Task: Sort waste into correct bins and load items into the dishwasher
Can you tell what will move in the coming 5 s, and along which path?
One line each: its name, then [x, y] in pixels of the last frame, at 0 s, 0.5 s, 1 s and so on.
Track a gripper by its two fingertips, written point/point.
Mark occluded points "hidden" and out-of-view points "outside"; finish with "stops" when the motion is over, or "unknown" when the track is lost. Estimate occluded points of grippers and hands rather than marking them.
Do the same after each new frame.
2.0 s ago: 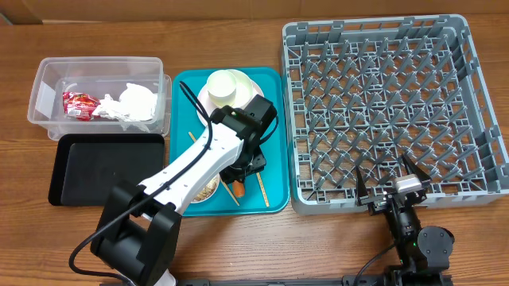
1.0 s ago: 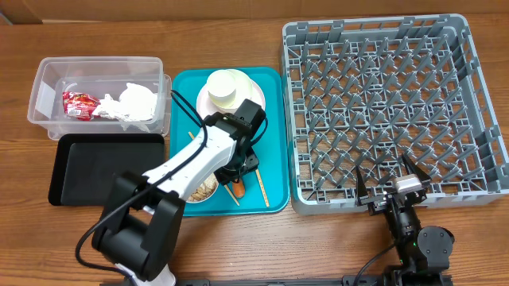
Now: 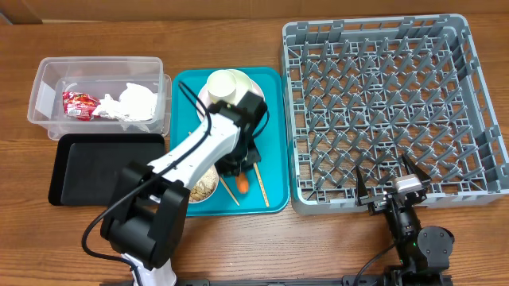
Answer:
orange carrot: [239, 172] [177, 152] [118, 137] [116, 149] [121, 153] stops
robot's left gripper: [235, 170]/[239, 168] [192, 128]/[196, 125] [114, 138]/[117, 134] [114, 149]/[116, 145] [118, 155]/[122, 146] [105, 144]/[111, 134] [143, 146]/[147, 144] [196, 157]/[204, 155] [211, 181]/[227, 180] [211, 185]/[225, 185] [212, 180]/[222, 179]

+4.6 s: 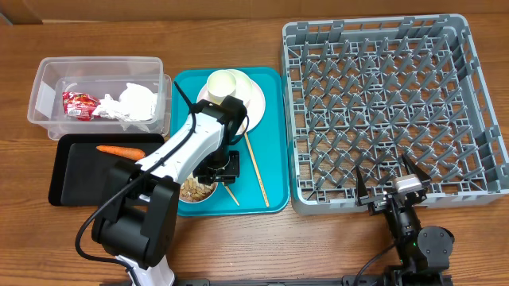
small pink bowl: [195, 179] [194, 179] [193, 179] [185, 164] [174, 141] [138, 137] [115, 134] [106, 135] [103, 138] stops
rice and peanuts: [195, 188] [194, 188] [194, 188] [187, 172] [176, 146] [135, 142] [110, 143] [100, 162] [102, 176] stops
robot's left gripper: [211, 184]/[224, 184] [213, 180]/[221, 180] [216, 181]/[216, 181] [208, 165]/[208, 165] [196, 135]/[196, 135] [152, 123]/[152, 123] [117, 118]/[117, 118] [104, 130]/[104, 129] [101, 137]/[101, 137] stops

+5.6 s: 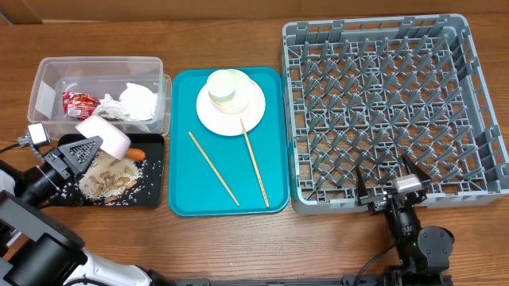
small pink bowl: [103, 137] [120, 138] [137, 139] [154, 145] [170, 160] [186, 174] [194, 170] [200, 161] [191, 165] stops
wooden chopstick: [214, 168] [214, 168] [214, 168] [214, 168] [214, 168] [214, 168] [219, 164] [227, 156] [222, 160] stops
robot's left gripper: [101, 138]/[101, 138] [101, 140]/[101, 140] [114, 119]/[114, 119] [190, 138]/[191, 138] [211, 159]/[211, 159] [211, 180]/[211, 180] [216, 174]/[217, 174] [224, 163]/[224, 163] [211, 166]/[211, 166] [194, 163]/[215, 159] [182, 100]/[223, 91]

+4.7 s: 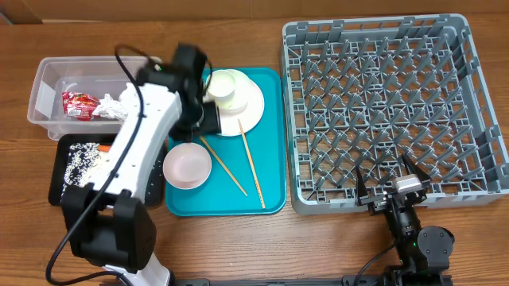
white cup: [221, 88] [221, 88] [221, 88] [221, 88] [221, 88] [221, 88] [221, 88] [224, 86] [238, 57] [284, 68] [305, 85]
robot's left gripper: [193, 132]/[216, 128] [181, 101]/[224, 91] [184, 95]/[223, 86] [186, 81]/[219, 73] [202, 80]/[223, 74] [195, 81]/[213, 75] [203, 88]/[212, 85] [209, 88]/[209, 88] [214, 52]/[214, 52] [275, 73]/[275, 73] [284, 81]/[284, 81]
robot's right gripper: [357, 166]/[401, 155] [352, 168]/[394, 154] [348, 171]/[387, 157] [357, 171]/[395, 162] [352, 170]/[387, 161] [345, 161]/[379, 155] [343, 160]/[375, 155] [343, 160]/[375, 154] [336, 165]/[361, 140] [320, 152]/[332, 128] [318, 141]/[324, 109]

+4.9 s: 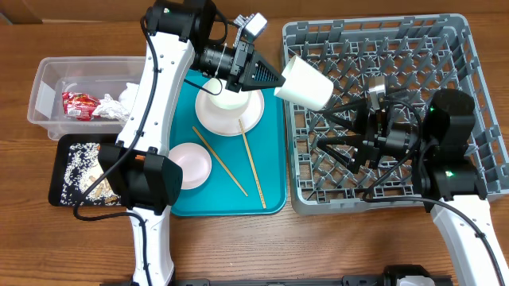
white cup: [305, 84] [308, 89] [310, 86] [307, 87] [313, 91] [320, 95] [326, 99] [324, 102] [335, 111] [354, 125] [374, 138]
robot's left gripper: [284, 81]/[284, 80] [288, 85]/[288, 85] [289, 87]/[290, 86] [287, 85]/[287, 85] [298, 92]/[298, 92] [305, 96]/[305, 96] [305, 98]/[305, 98] [297, 104]/[302, 101] [284, 108]/[292, 106] [268, 109]/[278, 108] [259, 108]/[271, 108]
robot's right gripper: [318, 143]/[324, 113] [317, 136]/[323, 106] [317, 128]/[326, 99] [332, 121]/[344, 98] [332, 121]/[344, 98] [332, 123]/[343, 96] [327, 124]/[333, 100] [327, 122]/[333, 102] [328, 117]/[335, 101] [343, 107]/[359, 103] [375, 141]/[400, 144]

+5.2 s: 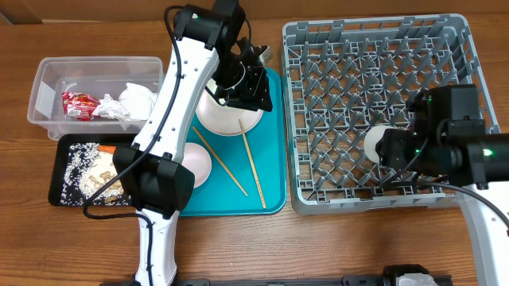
white cup: [382, 144] [375, 154] [369, 155] [367, 153] stops
robot's left gripper: [259, 108]/[271, 108] [257, 108]/[270, 107] [256, 107]/[269, 107] [254, 107]/[268, 107] [250, 109]/[270, 108] [205, 98]/[226, 94] [198, 89]/[220, 84] [201, 94]/[220, 90] [206, 104]/[222, 99] [214, 100]/[214, 100] [208, 76]/[208, 76]
robot's right gripper: [379, 148]/[406, 152] [367, 154]/[392, 157] [364, 151]/[389, 153] [362, 156]/[387, 159] [357, 151]/[397, 155] [339, 144]/[376, 150] [309, 149]/[345, 149] [308, 148]/[344, 147] [308, 143]/[345, 141] [307, 139]/[346, 137] [302, 120]/[339, 117]

